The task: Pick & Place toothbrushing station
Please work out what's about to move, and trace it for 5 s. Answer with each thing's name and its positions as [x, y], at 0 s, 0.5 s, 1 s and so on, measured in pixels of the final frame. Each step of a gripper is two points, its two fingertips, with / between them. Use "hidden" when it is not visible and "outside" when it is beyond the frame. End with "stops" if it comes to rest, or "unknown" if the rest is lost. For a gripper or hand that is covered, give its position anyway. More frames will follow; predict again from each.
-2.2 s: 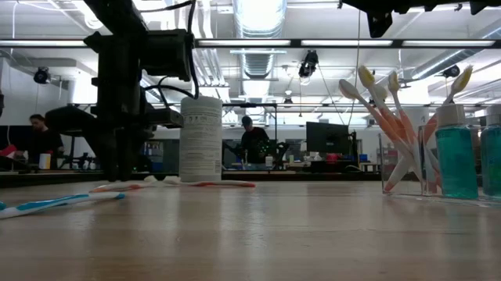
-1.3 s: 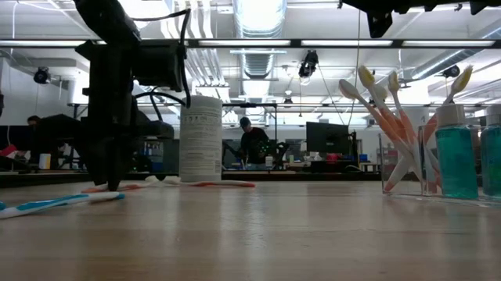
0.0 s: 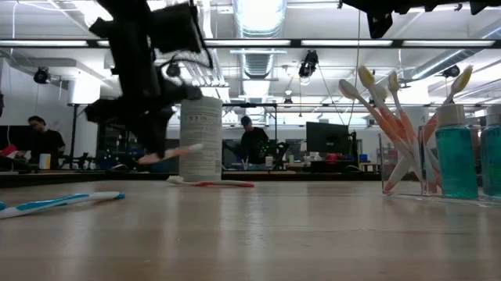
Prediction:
orange and white toothbrush: [171, 154] [248, 40] [267, 10] [270, 3] [270, 3] [270, 2] [270, 2] [270, 2] [269, 2] [272, 2] [276, 3]
robot's left gripper: [159, 153]/[161, 153] [246, 46]/[248, 44] [262, 13]/[263, 12] [265, 7]/[266, 5] [266, 7]/[266, 5] [266, 6]/[267, 4] [266, 6]/[267, 4] [266, 6]/[267, 4] [267, 4]/[267, 2] [268, 6]/[269, 4] [271, 12]/[271, 10]

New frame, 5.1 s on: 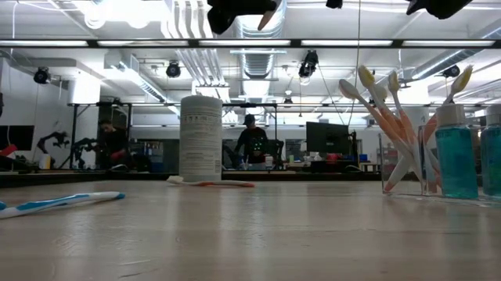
orange and white toothbrush: [276, 3] [277, 3] [278, 3] [278, 3] [278, 3] [278, 4] [278, 5] [278, 4] [280, 6] [282, 9] [284, 12]
robot's left gripper: [271, 12]/[271, 10] [272, 12]/[272, 10] [272, 11]/[273, 9] [272, 12]/[273, 9] [272, 13]/[272, 10] [272, 12]/[274, 6] [271, 16]/[275, 3] [269, 20]/[275, 4] [260, 26]/[269, 15] [260, 27]/[268, 14] [252, 32]/[260, 18]

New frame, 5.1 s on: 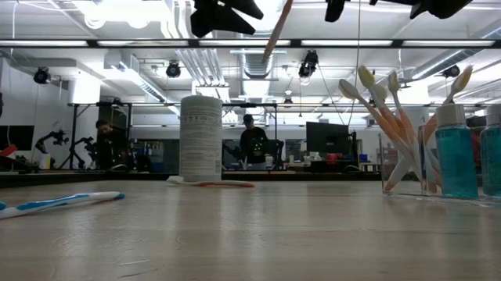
orange and white toothbrush: [285, 12] [316, 19] [348, 25] [379, 31] [396, 62] [413, 92] [427, 118] [433, 128] [435, 128] [441, 124] [449, 119]
clear plastic organizer: [443, 165] [443, 165] [443, 165] [443, 165] [443, 165] [443, 165] [451, 165] [458, 165] stops
blue mouthwash bottle: [456, 153] [456, 153] [456, 153] [456, 153] [456, 153] [456, 153] [466, 153] [474, 153] stops
robot's right gripper: outside outside outside outside [369, 6]/[367, 9] [374, 29]/[372, 32] [387, 64]/[385, 67] [388, 68]/[387, 70] [388, 66]/[385, 72] [390, 51]/[380, 69] [382, 4]/[371, 24]

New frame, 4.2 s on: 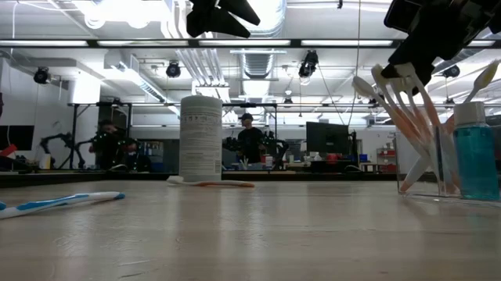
orange and white toothbrush: [436, 127] [444, 122] [449, 119] stops
robot's left gripper: [246, 34]/[256, 23] [246, 34]/[256, 23] [246, 34]/[256, 23] [239, 44]/[247, 35] [231, 53]/[240, 45] [218, 71]/[231, 62] [212, 78]/[225, 70] [204, 86]/[217, 80] [199, 91]/[210, 87] [182, 120]/[191, 117] [168, 148]/[173, 148]
robot's right gripper: [389, 63]/[383, 74] [386, 20]/[374, 42] outside/[359, 7] outside outside outside outside outside outside stops

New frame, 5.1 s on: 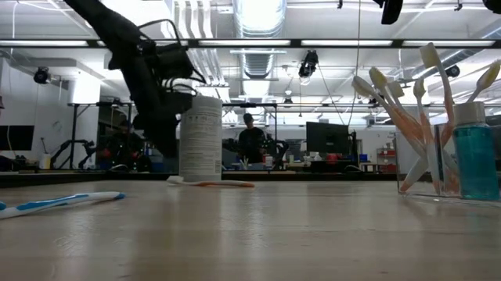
orange and white toothbrush: [211, 183] [211, 183] [211, 183] [212, 183] [213, 183] [213, 181] [212, 178] [214, 171] [246, 95] [280, 7] [290, 4]
robot's left gripper: [169, 153]/[174, 154] [179, 164]/[183, 166] [173, 169]/[175, 174] [170, 181]/[173, 184] [171, 182]/[173, 184] [171, 183]/[172, 184] [172, 180]/[173, 181] [176, 164]/[176, 165] [208, 96]/[208, 96] [245, 18]/[245, 16] [260, 15]/[260, 13]
robot's right gripper: outside outside outside outside outside outside outside outside outside/[342, 8] stops

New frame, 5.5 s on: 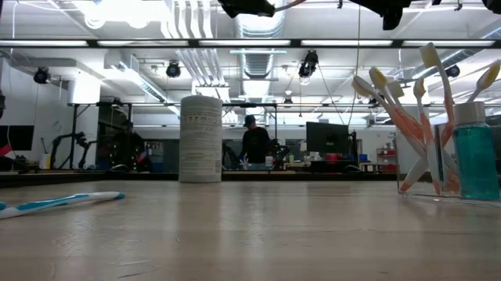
orange and white toothbrush: [298, 2] [298, 2] hidden hidden hidden [324, 1] [326, 1] [329, 2] [330, 2] [330, 5] [330, 7]
robot's left gripper: [270, 14]/[270, 12] [270, 13]/[270, 11] outside [301, 5]/[301, 2] outside [312, 4]/[313, 1] [314, 11]/[315, 8] [301, 20]/[301, 18] [300, 20]/[301, 17] [302, 18]/[304, 12] [297, 14]/[303, 3]

